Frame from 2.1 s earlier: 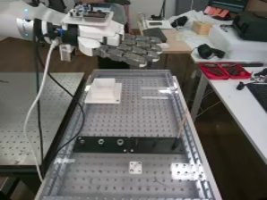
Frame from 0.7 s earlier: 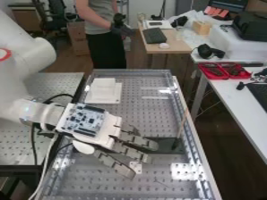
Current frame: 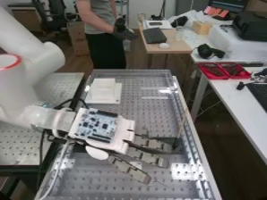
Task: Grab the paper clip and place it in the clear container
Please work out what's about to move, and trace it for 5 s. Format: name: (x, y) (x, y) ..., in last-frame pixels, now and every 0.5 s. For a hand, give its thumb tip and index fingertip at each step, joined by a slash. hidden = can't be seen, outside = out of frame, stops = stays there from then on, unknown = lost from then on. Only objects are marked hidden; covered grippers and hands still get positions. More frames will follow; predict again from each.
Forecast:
five-fingered robot hand: (148, 135)/(172, 148) (148, 146)/(169, 160) (151, 144)/(174, 158) (150, 141)/(175, 153) (148, 138)/(173, 149) (146, 136)/(171, 145) (147, 140)/(171, 150) (149, 147)/(173, 157) (151, 153)/(174, 165) stops
human hand in image, black glove on the left: (132, 32)/(137, 37) (133, 35)/(139, 40) (134, 36)/(140, 40) (134, 36)/(140, 40) (133, 36)/(139, 39) (132, 36)/(138, 39) (133, 37)/(139, 41) (134, 40)/(140, 43) (135, 42)/(141, 46) stops

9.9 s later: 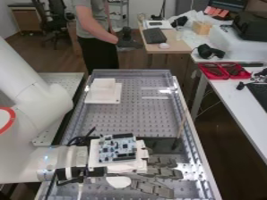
five-fingered robot hand: (153, 156)/(176, 163) (152, 156)/(175, 163) (152, 155)/(174, 162) (152, 154)/(174, 160) (151, 141)/(173, 147) (150, 121)/(170, 125) (149, 96)/(168, 99) (152, 64)/(167, 64) (165, 64)/(177, 65) (165, 67)/(178, 69) (166, 70)/(179, 73)
human hand in image, black glove on the left: (136, 42)/(143, 46) (136, 42)/(142, 46) (136, 42)/(142, 45) (136, 42)/(142, 45) (135, 35)/(141, 38) (132, 24)/(138, 26) (131, 14)/(137, 16) (135, 11)/(141, 13) (139, 15)/(145, 17) (138, 13)/(143, 15) (136, 10)/(142, 13)
human hand in image, bare on the right: (117, 35)/(116, 39) (117, 35)/(116, 39) (117, 35)/(116, 39) (117, 35)/(116, 39) (119, 35)/(118, 39) (122, 35)/(121, 40) (125, 35)/(123, 40) (127, 32)/(125, 36) (130, 33)/(130, 37) (136, 33)/(138, 36) (141, 32)/(146, 34)

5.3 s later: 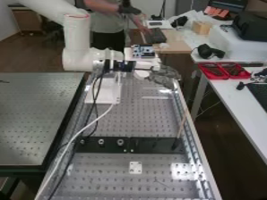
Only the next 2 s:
five-fingered robot hand: (166, 72)/(179, 76) (150, 59)/(166, 61) (144, 57)/(161, 61) (144, 52)/(163, 57) (146, 54)/(163, 59)
human hand in image, black glove on the left: (136, 9)/(141, 12) (128, 4)/(134, 6) stops
human hand in image, bare on the right: (144, 32)/(151, 33) (148, 37)/(155, 35) (147, 35)/(155, 33) (137, 34)/(141, 35) outside

